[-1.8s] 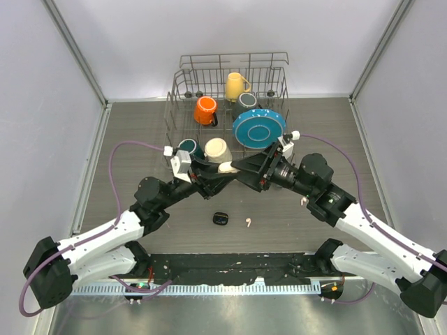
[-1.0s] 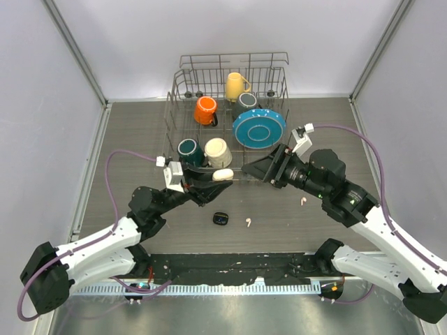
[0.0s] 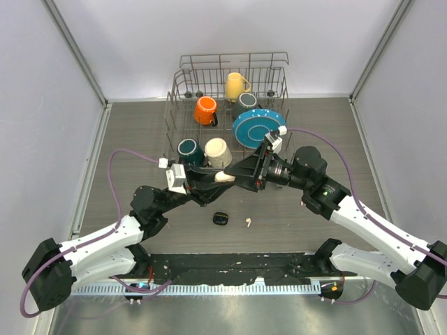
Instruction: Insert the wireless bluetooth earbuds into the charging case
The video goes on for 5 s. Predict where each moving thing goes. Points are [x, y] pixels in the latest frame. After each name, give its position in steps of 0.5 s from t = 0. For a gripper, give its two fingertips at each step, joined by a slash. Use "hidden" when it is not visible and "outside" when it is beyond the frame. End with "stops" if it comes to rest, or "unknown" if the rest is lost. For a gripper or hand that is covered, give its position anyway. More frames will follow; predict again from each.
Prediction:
robot's right gripper: [225, 171]/[227, 179] [225, 171]/[227, 178] [225, 170]/[226, 178] [226, 170]/[227, 177] [227, 171]/[229, 178] [235, 171]/[239, 176] [240, 171]/[247, 172] [238, 175]/[244, 174] [237, 177]/[244, 176] [236, 179]/[243, 178] [234, 178]/[241, 179]

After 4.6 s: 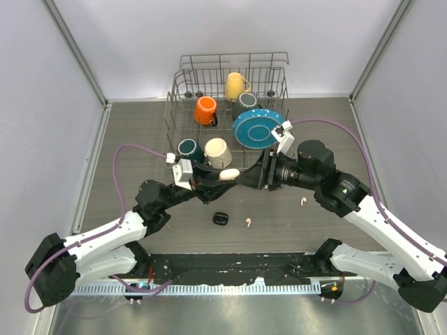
white charging case: [229, 174] [227, 175] [226, 175] [224, 175] [222, 178] [220, 181] [214, 181] [214, 182] [210, 182] [206, 183] [205, 183]
robot's left gripper: [236, 174]/[238, 181] [234, 174]/[236, 182] [232, 175]/[234, 182] [231, 176]/[234, 183] [233, 185]/[235, 192] [227, 183]/[229, 190] [220, 182]/[223, 189] [220, 184]/[223, 191] [216, 183]/[219, 191] [213, 184]/[216, 191] [212, 184]/[215, 191]
robot's right gripper: [236, 179]/[243, 178] [233, 178]/[239, 179] [231, 178]/[236, 180] [231, 179]/[236, 181] [231, 171]/[237, 174] [244, 164]/[252, 167] [295, 183]/[308, 190] [283, 201]/[294, 205] [259, 209]/[270, 209] [249, 214]/[260, 214] [247, 215]/[258, 214]

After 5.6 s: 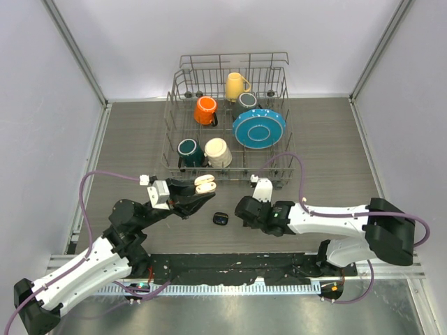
robot's right gripper: [247, 217]/[257, 217] [246, 219]/[255, 218] [246, 220]/[255, 219] [245, 220]/[253, 219] [246, 218]/[253, 218] [247, 219]/[252, 218] [246, 206]/[250, 206] [246, 180]/[251, 179] [228, 174]/[233, 172] [220, 175]/[225, 173] [216, 178]/[221, 175]

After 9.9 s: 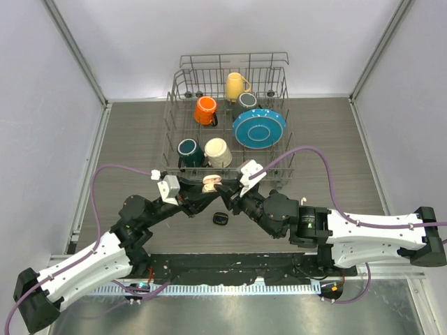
robot's right gripper: [215, 185]/[220, 181] [210, 186]/[227, 174] [226, 156]/[242, 154] [212, 179]/[222, 180] [205, 182]/[212, 183] [207, 182]/[212, 183] [209, 184]/[215, 183] [209, 182]/[221, 180] [236, 166]/[252, 165] [289, 168]/[307, 177] [307, 190]/[321, 200]

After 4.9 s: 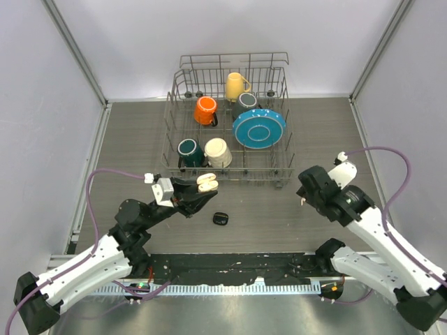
robot's right gripper: [305, 189]/[320, 199] [304, 194]/[316, 204] [302, 196]/[311, 202] [304, 195]/[311, 200] [303, 194]/[310, 199] [303, 195]/[310, 200] [302, 197]/[308, 202] [302, 196]/[307, 200] [299, 194]/[306, 199] [301, 196]/[306, 199] [304, 198]/[307, 201]

